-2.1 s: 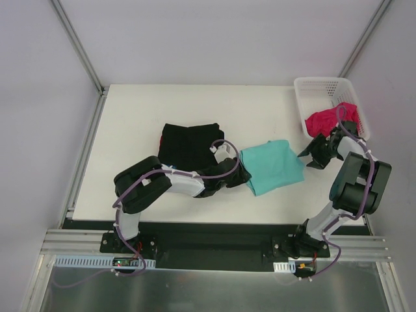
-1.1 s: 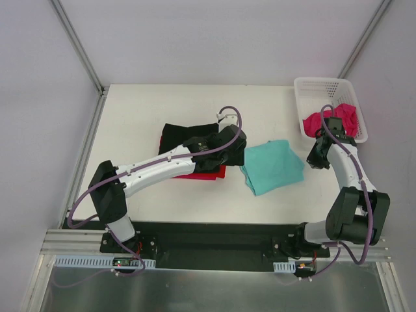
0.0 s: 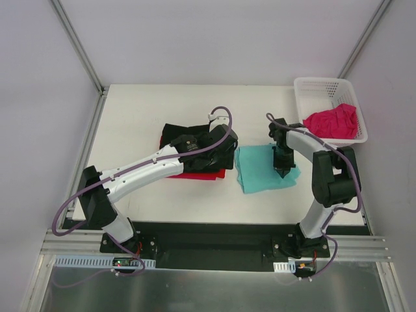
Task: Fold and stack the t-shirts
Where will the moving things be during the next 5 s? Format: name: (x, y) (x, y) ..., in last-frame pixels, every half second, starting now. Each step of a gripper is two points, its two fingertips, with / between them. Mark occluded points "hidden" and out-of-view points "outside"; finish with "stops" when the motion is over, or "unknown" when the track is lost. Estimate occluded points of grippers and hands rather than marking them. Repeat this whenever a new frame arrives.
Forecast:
teal folded t-shirt: (265, 168) (256, 170) (256, 170) (256, 170) (256, 170) (256, 170) (256, 170) (257, 170) (261, 172) stops
robot's left gripper: (218, 161)/(231, 163) (216, 161)/(229, 162) (217, 161)/(228, 162) (223, 165)/(233, 166) (225, 165)/(235, 166) (225, 166)/(235, 166) (226, 166)/(236, 167) (229, 165)/(238, 165) (227, 164)/(235, 164) (231, 162)/(239, 161) (233, 162)/(242, 160)
robot's right gripper: (283, 176)/(283, 176) (268, 184)/(268, 184) (274, 170)/(285, 173) (278, 172)/(286, 178) (289, 172)/(297, 179) (282, 172)/(291, 181) (279, 174)/(283, 179) (282, 178)/(282, 179) (287, 178)/(287, 178) stops

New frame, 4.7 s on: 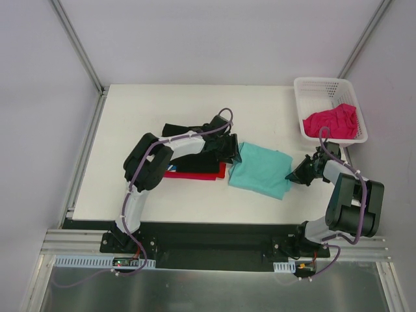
robot's right gripper: (287, 177)/(287, 177) (285, 177)/(285, 177) (285, 177)/(285, 177) (285, 176)/(285, 176) (284, 176)/(284, 176) (281, 171)/(287, 177) (286, 173)/(292, 179) (281, 171)/(290, 181) (277, 167)/(285, 178) (274, 166)/(280, 176) (273, 171)/(273, 172)

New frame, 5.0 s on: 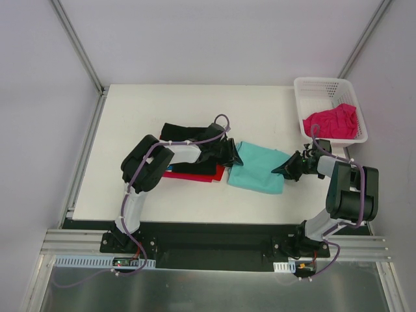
teal folded t-shirt: (259, 168) (258, 168) (258, 167) (257, 166) (256, 166) (250, 161) (244, 150) (242, 141) (232, 136) (208, 138) (196, 137)
robot's left gripper: (237, 165)/(242, 164) (236, 165)/(247, 162) (238, 165)/(248, 162) (242, 165)/(246, 164) (243, 166)/(245, 165) (235, 164)/(237, 164) (228, 150)/(230, 150) (227, 143)/(228, 142) (217, 136)/(219, 135) (192, 136)/(194, 136) (179, 133)/(181, 132)
robot's right gripper: (273, 172)/(273, 172) (272, 172)/(273, 173) (272, 172)/(272, 172) (269, 171)/(270, 171) (268, 170)/(269, 171) (262, 157)/(262, 158) (256, 148)/(257, 148) (254, 138)/(255, 139) (246, 136)/(247, 137) (225, 140)/(226, 141) (213, 139)/(213, 139)

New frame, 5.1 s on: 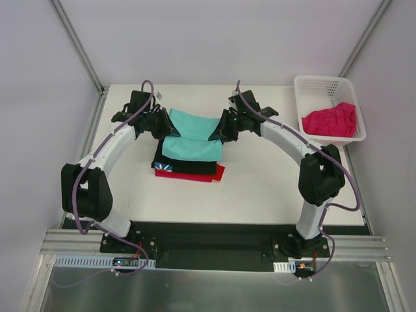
teal folded t-shirt: (193, 136) (188, 140) (187, 141) stops
robot's left gripper: (177, 135)/(179, 134) (171, 139)/(173, 139) (170, 139)/(171, 139) (171, 143)/(172, 142) (171, 142)/(173, 141) (171, 143)/(173, 142) (164, 137)/(181, 128) (159, 126)/(177, 117) (168, 129)/(177, 124) (174, 145)/(174, 145) (173, 153)/(173, 153)
robot's right gripper: (211, 140)/(211, 140) (205, 143)/(206, 144) (203, 145)/(203, 145) (202, 146)/(202, 146) (202, 146)/(203, 146) (201, 146)/(202, 147) (203, 142)/(212, 147) (208, 123)/(217, 127) (201, 125)/(201, 125) (206, 128)/(206, 128) (219, 134)/(219, 134)

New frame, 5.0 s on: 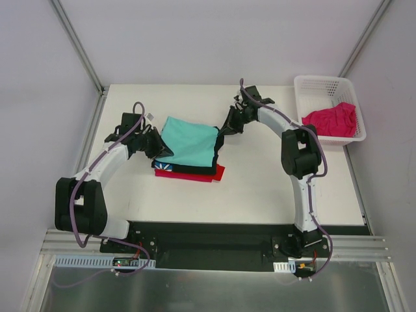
teal folded t-shirt: (187, 142) (187, 143) (186, 144) (186, 145) (187, 145) (187, 145) (187, 145) (187, 145) (185, 144) (170, 141) (147, 138)
black folded t-shirt: (188, 150) (188, 150) (188, 150) (188, 150) (188, 150) (188, 150) (188, 150) (188, 150) (187, 149) (172, 146) (151, 143)
red folded t-shirt: (189, 158) (189, 158) (189, 158) (189, 158) (189, 158) (189, 158) (189, 158) (189, 158) (188, 158) (174, 155) (152, 151)
robot's left gripper: (173, 153)/(173, 153) (173, 141)/(174, 141) (180, 123)/(180, 123) (181, 129)/(181, 129) (172, 120)/(172, 120) (192, 127)/(199, 127) (210, 155)/(219, 156) (230, 156)/(232, 156) (222, 164)/(223, 164) (199, 159)/(199, 159) (173, 149)/(174, 149)
robot's right gripper: (219, 135)/(219, 135) (213, 119)/(213, 119) (206, 139)/(206, 139) (204, 164)/(204, 164) (212, 175)/(212, 175) (237, 155)/(254, 157) (288, 163)/(307, 170) (291, 171)/(309, 178) stops

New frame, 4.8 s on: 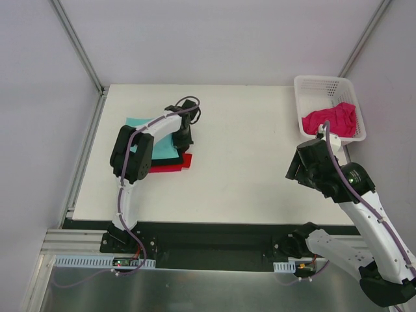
teal folded t-shirt: (151, 138) (139, 137) (138, 137) (138, 137) (138, 137) (137, 132) (130, 116) (126, 100) (123, 96) (121, 93) (121, 92)
black folded t-shirt: (155, 143) (143, 142) (143, 142) (143, 142) (143, 142) (142, 137) (134, 121) (130, 105) (127, 101) (125, 98) (125, 97)
red folded t-shirt: (156, 151) (145, 150) (145, 150) (145, 150) (145, 150) (144, 145) (136, 129) (131, 114) (128, 109) (126, 106) (125, 105)
robot's left gripper: (181, 152)/(181, 152) (166, 140)/(167, 140) (155, 150)/(156, 150) (152, 170)/(152, 170) (148, 173)/(148, 172) (149, 166)/(149, 166) (141, 148)/(141, 148) (135, 126)/(136, 126) (127, 125)/(127, 124) (121, 117)/(121, 116) (121, 115)/(121, 115)
robot's right gripper: (292, 172)/(311, 178) (291, 172)/(310, 178) (284, 175)/(302, 180) (285, 176)/(303, 181) (285, 177)/(303, 183) (284, 178)/(302, 183) (275, 177)/(292, 180) (271, 176)/(287, 179) (270, 175)/(286, 178) stops

